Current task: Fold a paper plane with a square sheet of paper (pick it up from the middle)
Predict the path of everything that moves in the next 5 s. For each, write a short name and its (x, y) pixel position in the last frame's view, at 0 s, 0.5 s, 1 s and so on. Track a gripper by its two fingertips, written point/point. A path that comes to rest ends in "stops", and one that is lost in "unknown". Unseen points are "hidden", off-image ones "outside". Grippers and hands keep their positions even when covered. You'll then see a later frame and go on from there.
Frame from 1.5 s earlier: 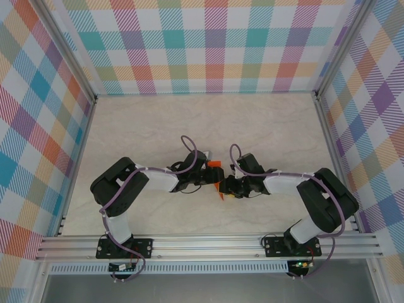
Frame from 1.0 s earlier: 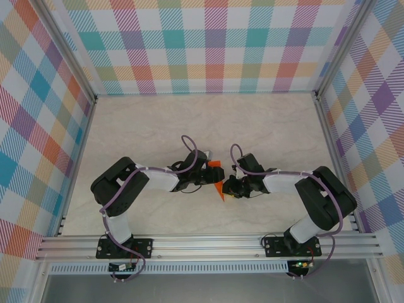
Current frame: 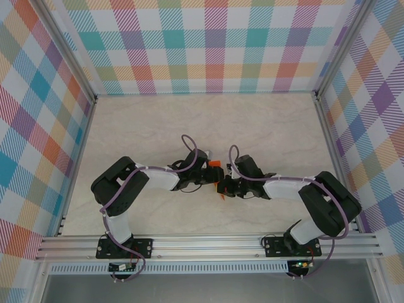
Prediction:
robot's right gripper: (216, 191)/(216, 191) (219, 191)/(219, 191) (219, 192)/(219, 192) (220, 196)/(220, 196) (222, 201)/(222, 201) (219, 200)/(220, 200) (222, 206)/(224, 206) (227, 200)/(231, 201) (226, 195)/(234, 197) (224, 192)/(228, 193) (226, 192)/(229, 193)

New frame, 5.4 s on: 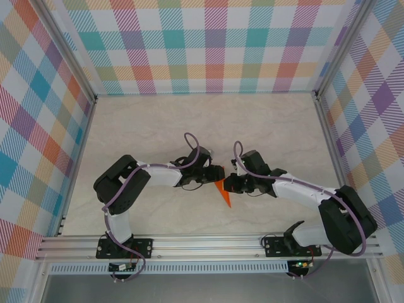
robot's left gripper: (216, 178)/(224, 176) (216, 178)/(224, 176) (216, 178)/(224, 176) (216, 177)/(225, 175) (212, 175)/(220, 174) (212, 176)/(219, 175) (208, 169)/(216, 168) (206, 159)/(214, 158) (214, 168)/(219, 168) (210, 171)/(215, 171) (207, 168)/(213, 167)
robot's right gripper: (223, 187)/(223, 187) (219, 195)/(219, 195) stops

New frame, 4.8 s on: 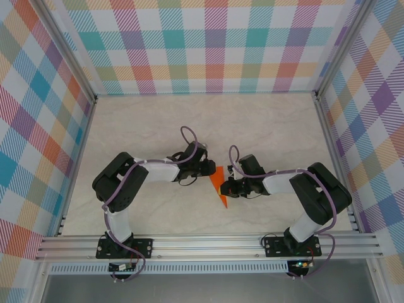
robot's left gripper: (207, 168)/(213, 167) (203, 164)/(209, 164) (208, 156)/(213, 156) (214, 173)/(218, 173) (215, 172)/(219, 171) (215, 172)/(218, 171) (215, 172)/(218, 171) (215, 172)/(218, 171) (215, 172)/(219, 171) (211, 173)/(217, 172) (209, 170)/(216, 170)
robot's right gripper: (219, 194)/(219, 194) (219, 194)/(219, 194) (219, 194)/(219, 194) (220, 194)/(220, 194) (216, 191)/(217, 192) (219, 197)/(221, 198) (221, 204)/(224, 204) (224, 202)/(227, 202) (219, 196)/(221, 196) stops

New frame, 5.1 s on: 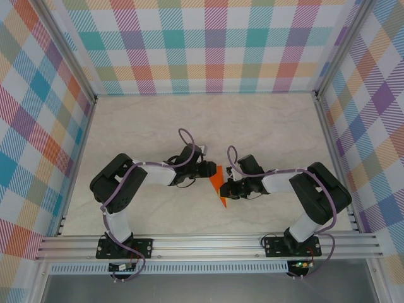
robot's left gripper: (208, 169)/(215, 168) (202, 165)/(209, 165) (196, 164)/(208, 163) (208, 175)/(221, 177) (207, 177)/(214, 178) (206, 181)/(206, 181) stops
robot's right gripper: (219, 196)/(220, 196) (218, 197)/(220, 197) (232, 183)/(237, 185) (239, 190)/(248, 194) (235, 191)/(244, 195) (227, 189)/(234, 192) (219, 187)/(226, 190) (216, 189)/(222, 191) (216, 182)/(223, 184) (214, 186)/(221, 188) (213, 191)/(218, 192)

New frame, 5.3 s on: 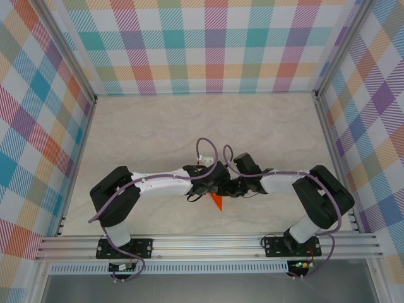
orange paper plane: (213, 184) (218, 177) (221, 169) (222, 164) (217, 165) stops
robot's left gripper: (205, 181)/(207, 181) (195, 179)/(204, 179) (166, 184)/(176, 182) (162, 185)/(173, 182) (162, 185)/(173, 182) (161, 186)/(173, 183) (151, 184)/(167, 180) (122, 176)/(145, 168) (115, 163)/(139, 157) (130, 155)/(152, 155) (126, 150)/(147, 148)
robot's right gripper: (214, 193)/(218, 193) (218, 192)/(219, 192) (223, 171)/(225, 171) (223, 172)/(227, 171) (218, 173)/(222, 172) (216, 172)/(222, 171) (230, 150)/(247, 148) (275, 159)/(298, 163) (265, 147)/(287, 147) (262, 150)/(284, 148) (267, 145)/(289, 145)

